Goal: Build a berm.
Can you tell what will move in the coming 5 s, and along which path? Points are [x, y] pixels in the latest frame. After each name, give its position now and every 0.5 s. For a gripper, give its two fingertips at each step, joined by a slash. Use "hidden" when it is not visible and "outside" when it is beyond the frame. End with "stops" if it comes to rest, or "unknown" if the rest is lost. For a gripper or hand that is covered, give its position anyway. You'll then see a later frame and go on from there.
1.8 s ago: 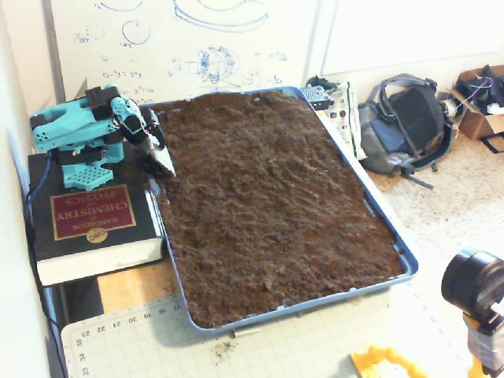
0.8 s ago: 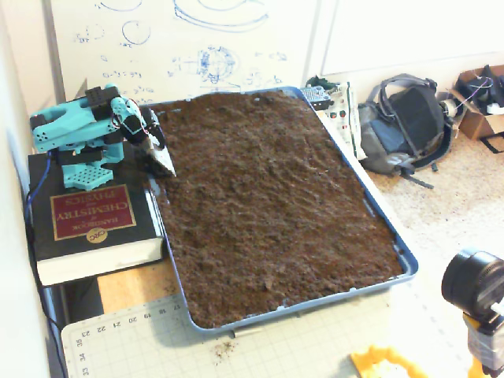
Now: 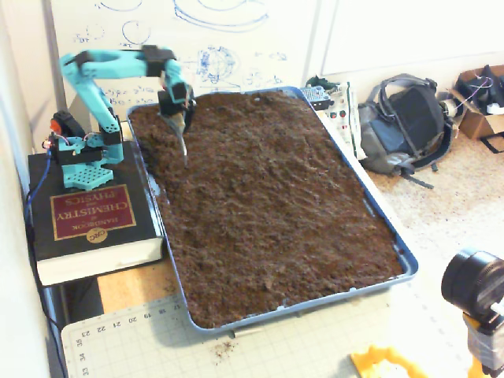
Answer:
white scoop blade: [179, 132] [177, 153] [186, 155] [186, 147] [184, 138] [178, 136] [158, 167] [174, 165] [196, 150] [204, 137] [201, 129]
robot gripper: [180, 131]/[187, 128] [179, 148]/[187, 145] [188, 150]/[196, 146] [188, 143]/[195, 139] [185, 134]/[192, 131] [179, 132]/[186, 129] [160, 161]/[168, 158] [177, 160]/[185, 156] [197, 144]/[204, 140] [203, 132]/[209, 126] [199, 124]/[205, 119]

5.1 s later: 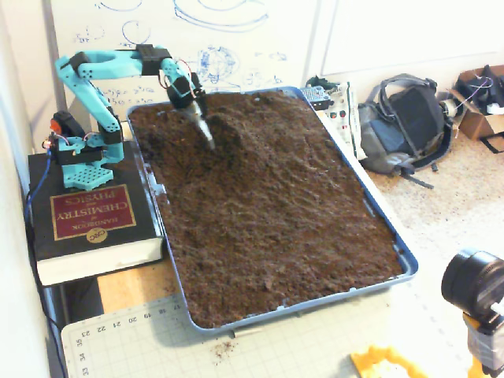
white scoop blade: [200, 127] [195, 131] [189, 136] [185, 138] [188, 133] [190, 128] [192, 128] [192, 152] [193, 175] [199, 191] [225, 172]
robot gripper: [198, 122]/[204, 117] [194, 126]/[201, 121] [191, 129]/[198, 125] [188, 131]/[196, 127] [190, 126]/[198, 122] [191, 121]/[199, 118] [192, 122]/[200, 119] [194, 146]/[202, 142] [196, 169]/[203, 165] [202, 185]/[209, 180] [224, 166]/[231, 160]

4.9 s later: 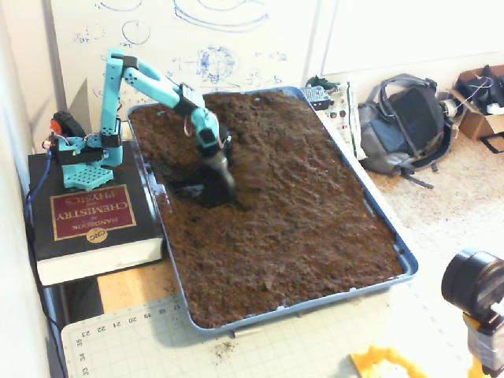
white scoop blade: [221, 178] [238, 150] [198, 139] [173, 149] [148, 159] [173, 182] [197, 204] [213, 209] [239, 197] [248, 174] [235, 166]
robot gripper: [221, 171]/[228, 165] [235, 146]/[242, 141] [195, 132]/[201, 126] [172, 144]/[178, 140] [148, 156]/[154, 153] [174, 178]/[182, 175] [198, 200]/[206, 196] [215, 204]/[223, 198] [240, 190]/[247, 183] [245, 167]/[252, 161] [233, 160]/[240, 154]

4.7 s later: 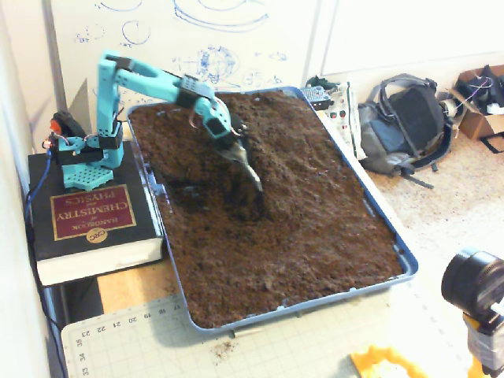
white scoop blade: [244, 165] [229, 168] [214, 171] [205, 172] [217, 168] [231, 156] [247, 131] [285, 126] [303, 135] [295, 156] [287, 157]
robot gripper: [241, 158]/[248, 153] [228, 161]/[235, 156] [215, 164]/[222, 158] [207, 166]/[214, 160] [218, 162]/[225, 155] [230, 150]/[237, 144] [243, 126]/[248, 122] [279, 122]/[285, 117] [297, 132]/[304, 127] [291, 152]/[297, 147] [284, 154]/[290, 149]

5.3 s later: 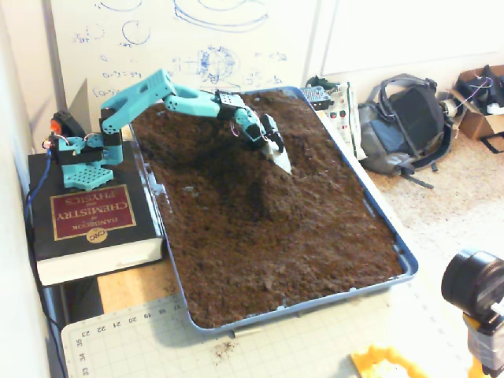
white scoop blade: [278, 156] [268, 154] [281, 123] [283, 118] [281, 123] [281, 119] [282, 114] [288, 126] [300, 161] [300, 183] [295, 185]
robot gripper: [275, 154]/[281, 150] [264, 150]/[270, 146] [277, 119]/[282, 113] [279, 116]/[285, 110] [277, 123]/[282, 118] [277, 117]/[283, 112] [278, 112]/[284, 107] [283, 123]/[290, 118] [295, 160]/[302, 154] [298, 182]/[304, 178] [293, 185]/[299, 181]

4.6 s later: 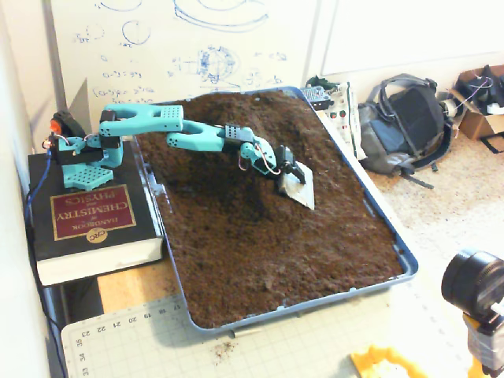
white scoop blade: [298, 185] [294, 185] [280, 182] [266, 171] [252, 161] [265, 153] [283, 129] [280, 143] [273, 155] [265, 154] [260, 149]
robot gripper: [297, 185]/[303, 181] [292, 185]/[298, 181] [277, 180]/[283, 176] [264, 169]/[271, 166] [252, 156]/[260, 153] [264, 147]/[272, 145] [278, 124]/[284, 120] [277, 139]/[283, 135] [271, 151]/[278, 147] [263, 150]/[271, 146] [259, 145]/[267, 142]

